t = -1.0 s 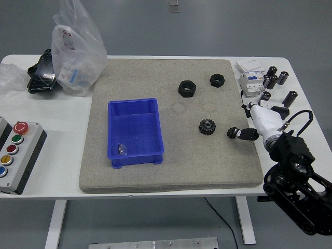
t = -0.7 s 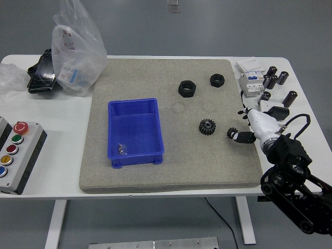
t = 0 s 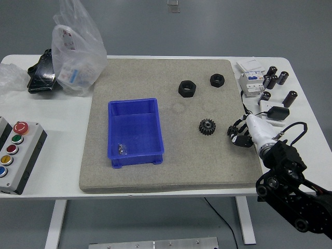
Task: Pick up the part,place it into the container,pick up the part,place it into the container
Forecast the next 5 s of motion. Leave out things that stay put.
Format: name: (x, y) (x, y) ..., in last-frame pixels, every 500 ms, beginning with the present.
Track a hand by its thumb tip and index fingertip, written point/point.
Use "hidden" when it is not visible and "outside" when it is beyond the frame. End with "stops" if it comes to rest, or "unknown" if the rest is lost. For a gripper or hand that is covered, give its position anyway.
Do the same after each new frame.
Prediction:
small black gear: (233, 132) (229, 133) (228, 132) (230, 131) (230, 132) (230, 132) (224, 128) (186, 114) (142, 121) (140, 135) (141, 149)
white and black robot hand: (231, 135)/(234, 126) (227, 136)/(228, 128) (226, 134)/(226, 126) (225, 136)/(230, 119) (222, 139)/(229, 122) (224, 137)/(229, 127) (221, 131)/(222, 122) (184, 119)/(183, 109) (142, 126)/(139, 112) (150, 127)/(150, 101) (188, 113)/(197, 90)

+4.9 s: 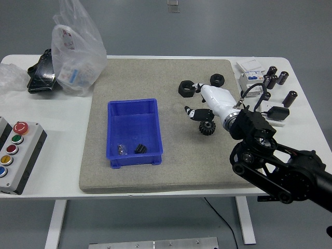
large black gear: (207, 127) (207, 127) (207, 127) (199, 123) (159, 104) (135, 128) (137, 130) (129, 118) stops
white and black robot hand: (186, 108)/(193, 86) (194, 129)/(210, 105) (196, 134)/(209, 114) (194, 130)/(201, 116) (155, 113)/(158, 95) (134, 138)/(133, 119) (139, 138)/(133, 116) (150, 113)/(149, 92) (197, 102)/(201, 88) (220, 109)/(222, 98) (241, 114)/(240, 99)

